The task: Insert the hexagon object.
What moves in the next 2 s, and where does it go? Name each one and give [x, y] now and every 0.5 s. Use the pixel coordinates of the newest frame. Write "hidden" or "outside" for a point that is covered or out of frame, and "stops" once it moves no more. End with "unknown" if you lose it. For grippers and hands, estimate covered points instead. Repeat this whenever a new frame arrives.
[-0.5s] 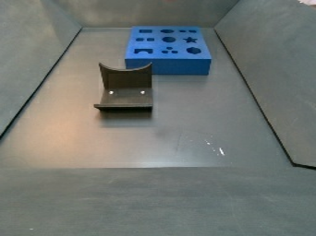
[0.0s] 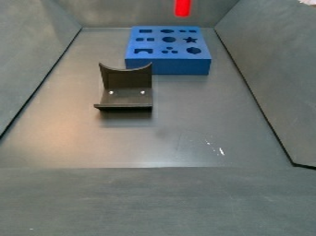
red hexagonal peg: [183, 8] [197, 20] [198, 25] stops

